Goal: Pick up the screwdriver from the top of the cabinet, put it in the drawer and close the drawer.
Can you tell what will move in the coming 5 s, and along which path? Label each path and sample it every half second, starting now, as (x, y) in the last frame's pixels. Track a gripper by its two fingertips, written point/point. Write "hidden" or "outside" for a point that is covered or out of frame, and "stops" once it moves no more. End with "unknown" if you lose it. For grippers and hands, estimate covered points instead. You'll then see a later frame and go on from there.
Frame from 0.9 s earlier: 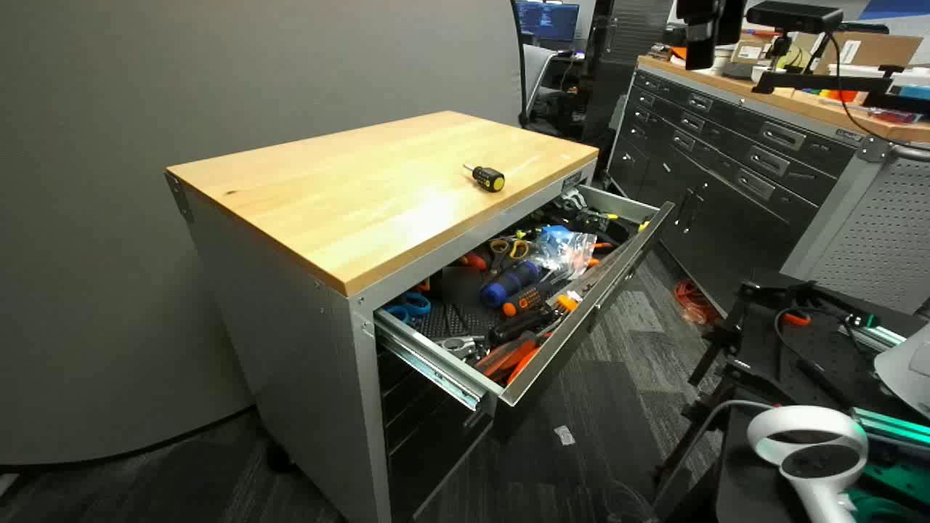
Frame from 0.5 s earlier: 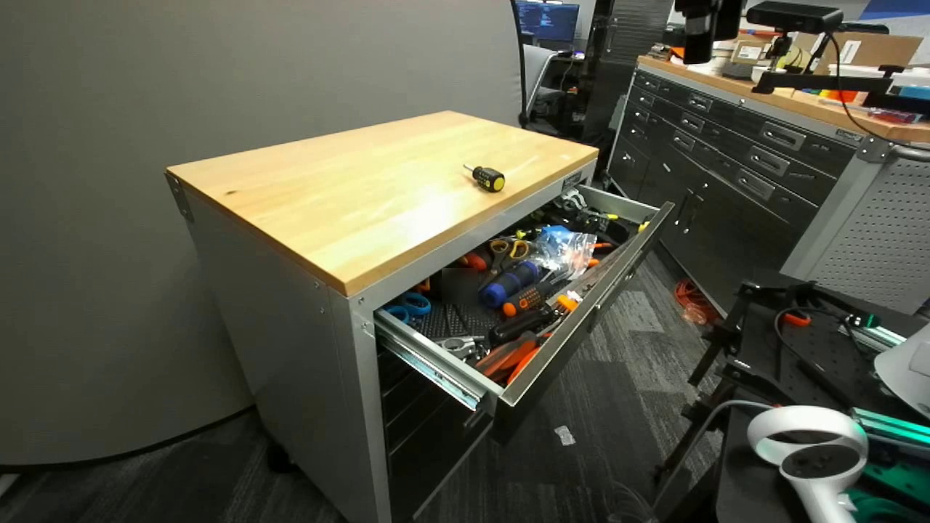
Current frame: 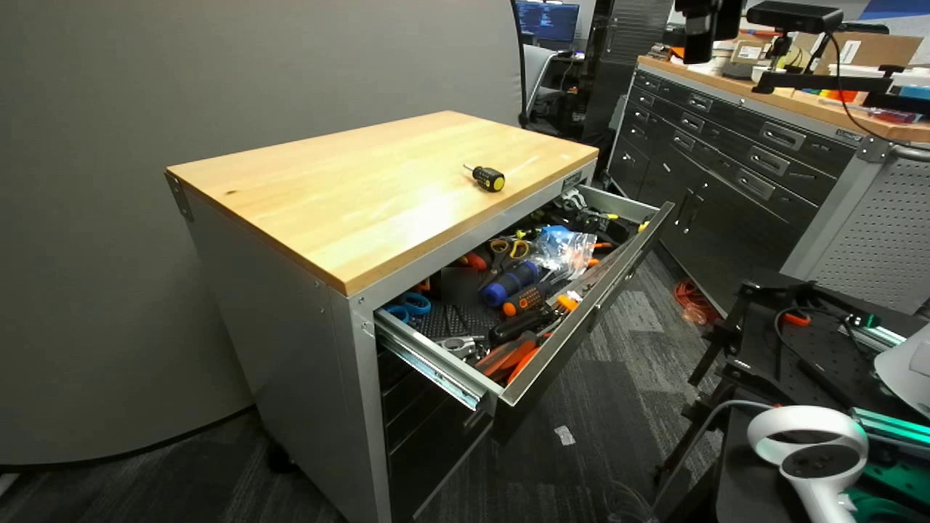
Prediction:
black and yellow stubby screwdriver: (487, 177) (487, 177) (487, 177) (487, 177) (487, 177) (487, 177) (507, 199) (538, 232) hidden hidden hidden
gripper: (721, 42)/(697, 63) (642, 81)/(609, 101) (540, 136)/(501, 155) (500, 161)/(460, 180) (504, 165)/(466, 183) (495, 180)/(479, 187) (506, 189)/(491, 198) (550, 231)/(535, 244) (572, 240)/(543, 271) (645, 254)/(625, 290) (639, 314)/(628, 330)

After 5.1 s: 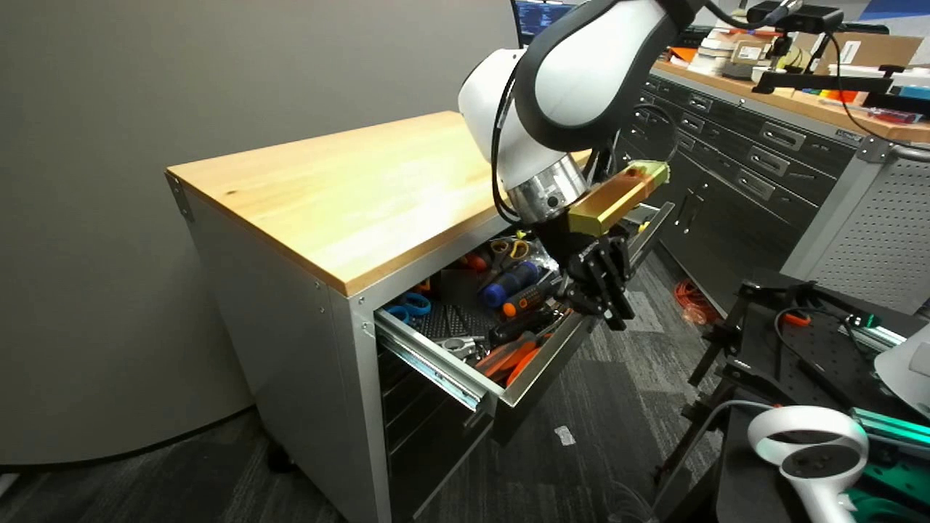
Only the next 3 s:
black metal tool drawer: (523, 293) (512, 289) (500, 283) (491, 277) (487, 274) stops
gripper: (629, 318)/(620, 330) (587, 315)/(585, 318) (541, 296)/(540, 298) (510, 286)/(508, 288) (484, 282)/(481, 284) (476, 283)/(473, 286) (511, 242)/(494, 265)

